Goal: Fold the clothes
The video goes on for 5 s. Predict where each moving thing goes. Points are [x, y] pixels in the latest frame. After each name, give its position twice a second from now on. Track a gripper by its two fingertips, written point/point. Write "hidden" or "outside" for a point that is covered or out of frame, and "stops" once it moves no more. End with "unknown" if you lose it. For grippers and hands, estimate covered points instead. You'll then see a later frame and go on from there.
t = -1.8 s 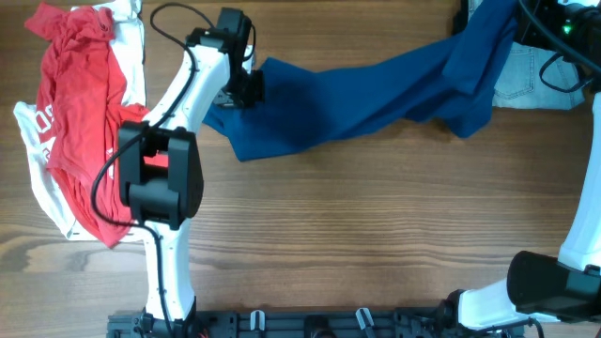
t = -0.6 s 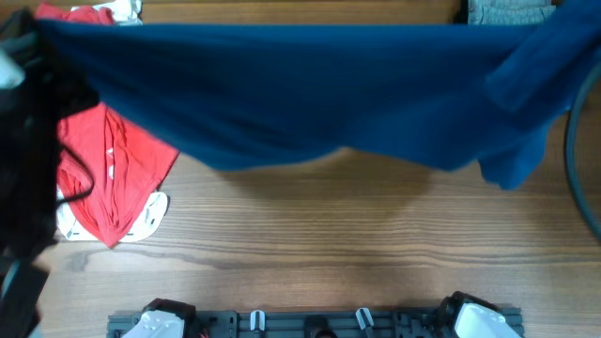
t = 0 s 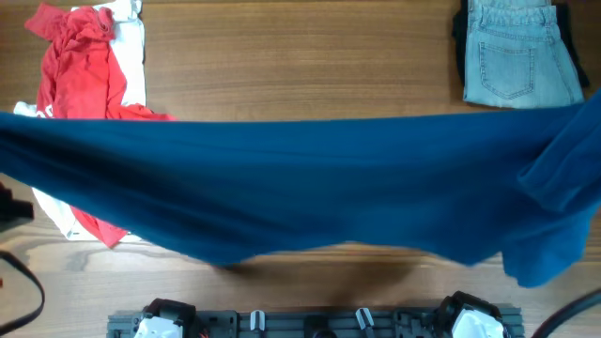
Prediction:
blue shirt: [324, 182] [344, 149] [334, 141] [328, 140] [319, 130] [320, 134] stops
robot's left gripper: outside [96, 39]/[96, 39] [139, 35]/[139, 35] [163, 20]/[163, 20] [141, 20]/[151, 14] [129, 58]/[168, 38] [96, 73]/[135, 46] stops
robot's right gripper: outside [578, 22]/[578, 22] [468, 23]/[468, 23] [408, 14]/[408, 14] [416, 7]/[441, 10] [389, 18]/[420, 16] [349, 45]/[376, 33] [357, 60]/[375, 50] [358, 57]/[371, 50] [359, 56]/[370, 50] [365, 49]/[366, 49]

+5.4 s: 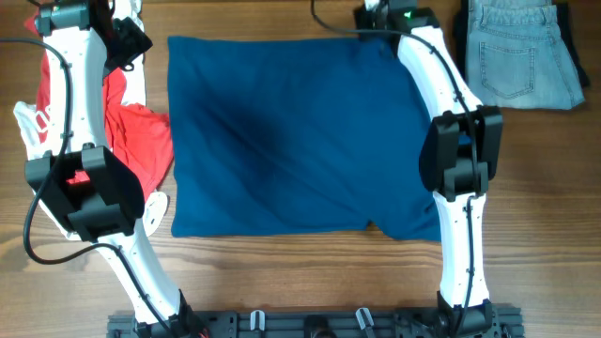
robot's right gripper: [365, 4]/[365, 4] outside [414, 40]/[443, 41] [406, 56]/[424, 53] [411, 49]/[418, 47] [401, 63]/[413, 61] [421, 57]/[421, 57] [418, 57]/[447, 58] [393, 19]/[423, 11] [383, 21]/[412, 13] [390, 24]/[393, 23]

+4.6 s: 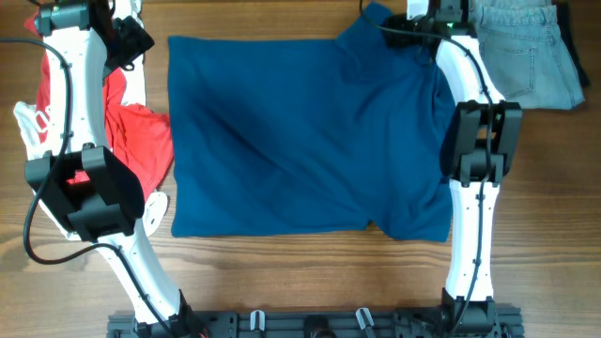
robot's left gripper: [101, 74]/[139, 47] [102, 74]/[139, 47] [102, 74]/[139, 47] [102, 74]/[139, 47] [95, 88]/[134, 61] [139, 122]/[180, 99] [167, 168]/[206, 148] [174, 182]/[211, 163] [172, 180]/[209, 160] [161, 179]/[198, 156] [160, 186]/[196, 164]
robot's right gripper: [381, 28]/[409, 20] [391, 21]/[392, 21] [418, 19]/[418, 19] [422, 11]/[447, 21] outside/[476, 1] [460, 41]/[508, 67] [436, 114]/[484, 136] [439, 147]/[444, 150] [441, 150]/[441, 151] [435, 111]/[437, 111] [419, 97]/[447, 109]

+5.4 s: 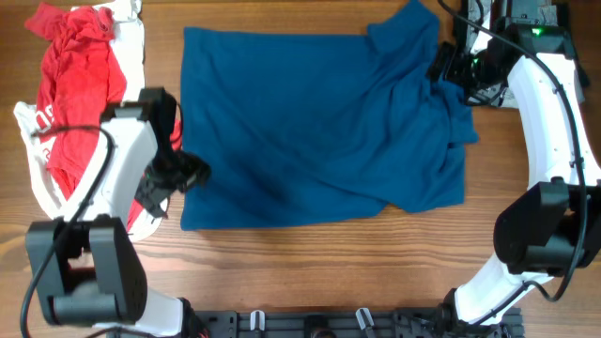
blue shirt: [323, 121] [323, 121] [323, 121] [323, 120] [322, 120] [322, 120] [318, 114] [315, 110] stops
robot's left gripper: [165, 215]/[198, 188] [188, 239]/[214, 211] [181, 222]/[206, 193] [167, 213]/[190, 183] stops
robot's right gripper: [427, 76]/[468, 94] [424, 111]/[465, 130] [415, 173]/[456, 192] [423, 193]/[443, 205] [413, 192]/[425, 199] [420, 203]/[420, 203] [430, 98]/[430, 98] [423, 87]/[424, 87] [419, 147]/[430, 151] [415, 170]/[438, 177] [419, 151]/[430, 155]

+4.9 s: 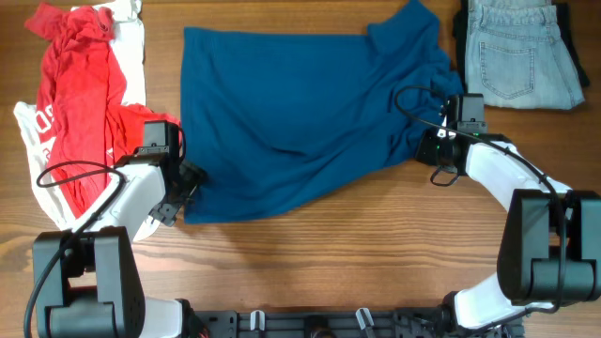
blue shirt: [312, 110] [311, 110] [311, 110] [316, 122] [320, 124] [324, 126] [324, 126] [324, 126] [325, 129] [328, 134] [331, 140]
robot's left gripper: [167, 212]/[189, 182] [167, 212]/[189, 182] [167, 212]/[189, 182] [166, 212]/[189, 181] [165, 212]/[188, 181] [165, 212]/[188, 182] [165, 212]/[188, 182] [165, 212]/[188, 182] [165, 212]/[188, 182] [164, 212]/[188, 182] [151, 218]/[172, 187]
robot's right gripper: [421, 150]/[433, 155] [421, 136]/[426, 138] [422, 146]/[423, 146] [439, 199]/[443, 201] [439, 195]/[457, 205] [396, 202]/[416, 208] [375, 220]/[400, 225] [397, 229]/[398, 229] [384, 236]/[384, 236] [379, 261]/[380, 261] [367, 182]/[400, 191]

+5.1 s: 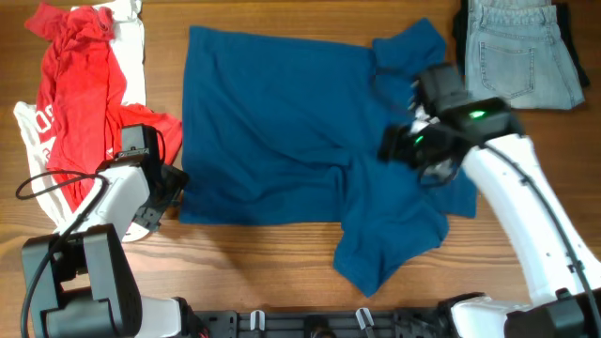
blue shirt: [332, 141] [332, 141] [332, 141] [338, 140] [342, 139] stops
robot's left gripper: [149, 219]/[170, 186] [145, 215]/[171, 179] [145, 210]/[170, 174] [143, 208]/[169, 172] [143, 203]/[173, 172] [162, 224]/[192, 193] [171, 233]/[186, 201] [183, 219]/[187, 208] [184, 199]/[184, 199] [181, 190]/[181, 190] [179, 190]/[179, 190]
robot's right gripper: [380, 152]/[417, 164] [461, 126]/[495, 146] [462, 131]/[473, 136] [497, 118]/[497, 118] [484, 99]/[520, 118] [448, 87]/[485, 108] [426, 73]/[462, 95] [401, 98]/[439, 118] [403, 141]/[442, 161] [358, 243]/[396, 254] [359, 281]/[382, 289]

